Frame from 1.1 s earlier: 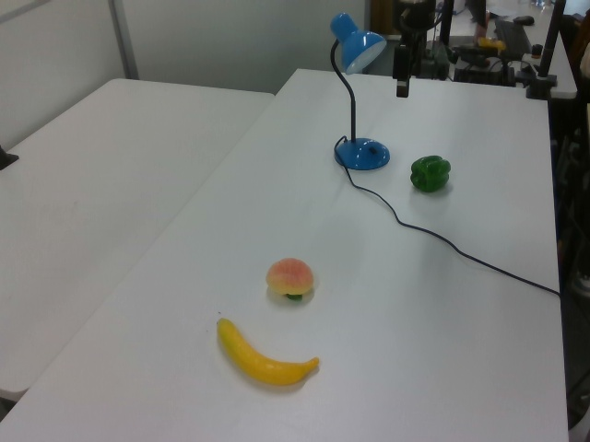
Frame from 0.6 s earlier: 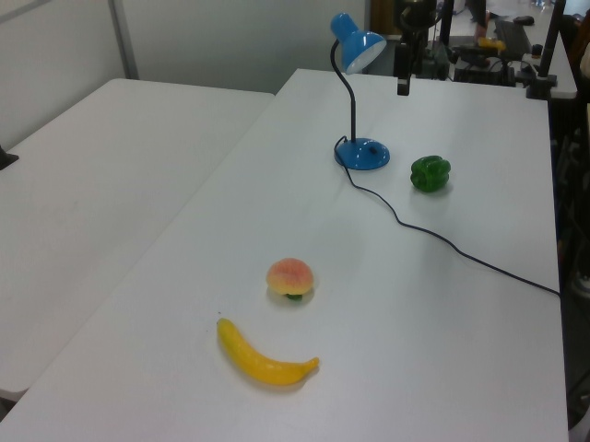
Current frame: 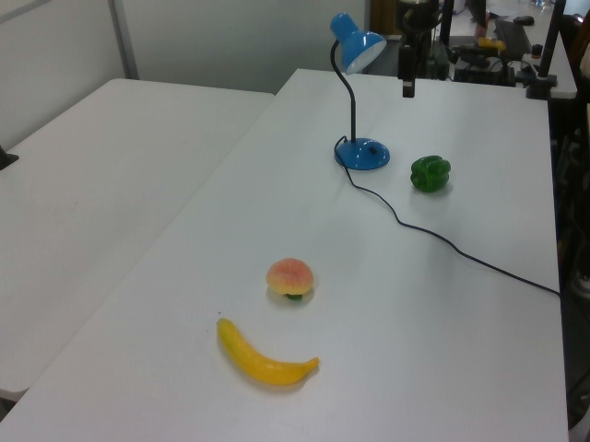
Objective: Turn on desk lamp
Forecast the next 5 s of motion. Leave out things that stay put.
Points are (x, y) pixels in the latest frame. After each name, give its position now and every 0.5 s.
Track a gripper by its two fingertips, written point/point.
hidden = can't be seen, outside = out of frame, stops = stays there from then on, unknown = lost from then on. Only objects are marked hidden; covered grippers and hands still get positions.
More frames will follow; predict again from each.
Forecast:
gripper: (419, 76)/(408, 96) (423, 77)/(413, 97) (420, 89)/(416, 97) (418, 93)/(418, 93) (421, 104)/(421, 104) (414, 133)/(414, 134) (400, 144)/(399, 144) (386, 147)/(386, 147) (378, 146)/(378, 146) (375, 146)/(375, 146) (374, 144)/(374, 145)

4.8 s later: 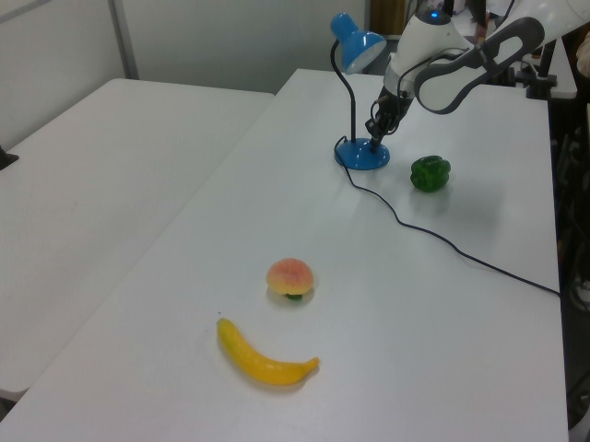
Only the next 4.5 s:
gripper: (374, 144)/(374, 144) (372, 145)/(372, 145) (372, 145)/(372, 145) (371, 145)/(371, 145) (371, 145)/(371, 145) (386, 139)/(385, 139) (399, 137)/(399, 137) (403, 114)/(403, 114) (413, 85)/(412, 87) (422, 71)/(416, 88)

